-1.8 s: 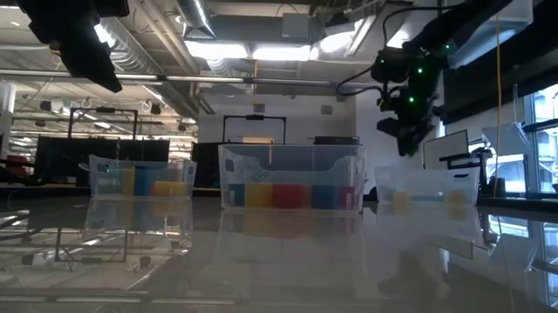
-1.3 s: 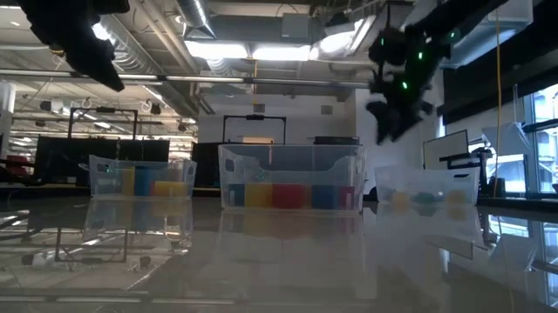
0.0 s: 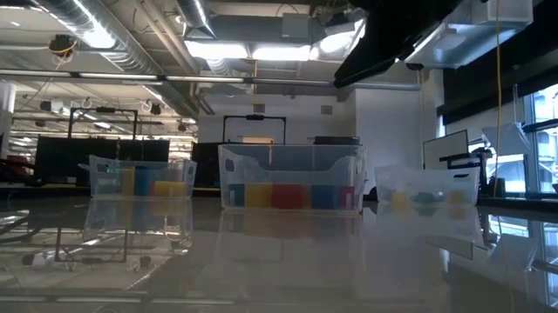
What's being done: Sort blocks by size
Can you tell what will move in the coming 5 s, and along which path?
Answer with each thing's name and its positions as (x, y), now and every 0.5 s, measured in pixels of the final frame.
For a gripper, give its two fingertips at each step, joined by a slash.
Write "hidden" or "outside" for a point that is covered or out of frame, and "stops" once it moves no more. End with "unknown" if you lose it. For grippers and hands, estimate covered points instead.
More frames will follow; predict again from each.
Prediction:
yellow block: hidden hidden hidden hidden hidden hidden hidden hidden (113, 42) (171, 29) (204, 18)
robot's left gripper: outside outside outside outside outside outside outside (30, 78)/outside (141, 52)/(128, 36) (204, 41)/(199, 24) (215, 30)/(210, 12)
robot's right gripper: (339, 76)/(338, 85) (338, 77)/(338, 85) (338, 78)/(338, 85) (336, 88)/(336, 93) (336, 88)/(336, 94) (336, 88)/(336, 94) (336, 88)/(336, 94) (305, 27)/(301, 47) (272, 21)/(265, 22) (214, 34)/(212, 10) (192, 44)/(191, 16)

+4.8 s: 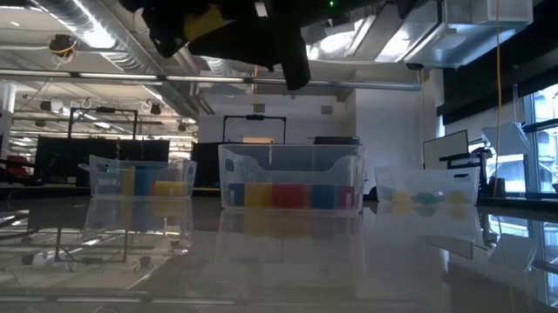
yellow block: (206, 21) (201, 13) (200, 10) (207, 14) (258, 44) (334, 91) (410, 138) (432, 163) (439, 183) (446, 198) (446, 198)
robot's left gripper: (212, 35)/(207, 17) (216, 25)/(211, 6) (216, 26)/(211, 5) (210, 30)/outside (167, 59)/(158, 42) (170, 102)/(164, 86) stops
robot's right gripper: (197, 49)/(195, 21) (190, 41)/(189, 16) (189, 33)/(189, 23) (190, 36)/(190, 28) (248, 15)/(251, 12) (373, 82)/(377, 81) (414, 150)/(420, 148) (410, 155)/(425, 152) (393, 130)/(401, 134) (426, 98)/(421, 113) outside

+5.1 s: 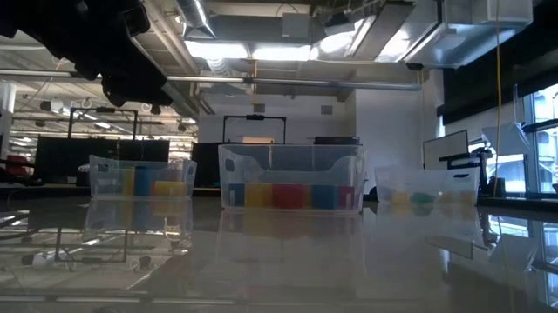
robot's right gripper: outside outside outside outside outside outside outside outside outside outside (546, 122)/(544, 126)

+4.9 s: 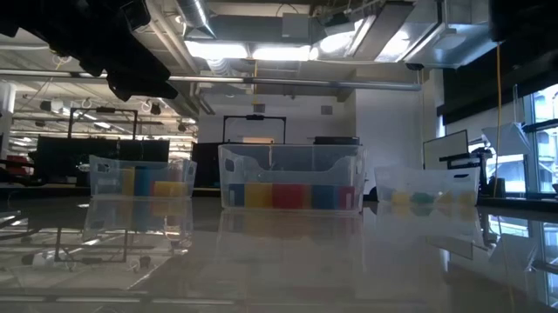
blue block: hidden (467, 92) (438, 108) (420, 149) (422, 194) (418, 195) stops
robot's right gripper: outside (453, 94)/(461, 93) (426, 107)/(436, 102) (409, 139)/(420, 136) (412, 133)/(430, 126) (479, 101)/(491, 105) outside outside outside outside outside

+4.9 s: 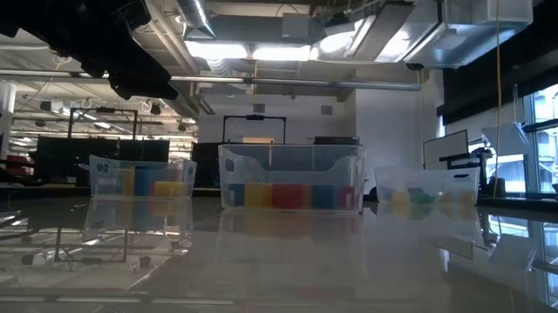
long green block: hidden hidden hidden (299, 27) (238, 9) (226, 10) (211, 21) (186, 73) (164, 134) (160, 161) (166, 169)
robot's left gripper: (176, 95)/(170, 81) (176, 95)/(170, 81) (177, 94)/(172, 77) (195, 31)/(178, 3) (216, 29)/outside (223, 17)/outside (218, 17)/(210, 3) (176, 75)/(182, 75) (161, 128)/(169, 130) (164, 160)/(172, 160) (164, 162)/(171, 163)
robot's right gripper: outside outside (556, 19)/(537, 36) (297, 21)/(299, 31) (244, 5)/(249, 18) outside/(237, 11) outside/(234, 4) outside (258, 30)/(273, 44) (259, 47)/(274, 57) (261, 50)/(275, 60)

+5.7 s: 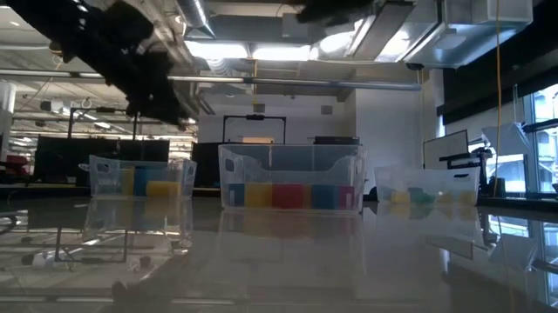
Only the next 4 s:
robot's left gripper: (178, 128)/(186, 123) (182, 76)/(180, 74) (167, 86)/(167, 85) (162, 93)/(161, 92) (154, 85)/(154, 84) (149, 92)/(149, 91) (154, 94)/(154, 93) stops
robot's right gripper: (289, 4)/(297, 23) (323, 77)/(324, 79) (372, 83)/(372, 84) (414, 77)/(413, 78) (430, 84)/(430, 85) (428, 95)/(427, 96) (431, 93)/(430, 94) stops

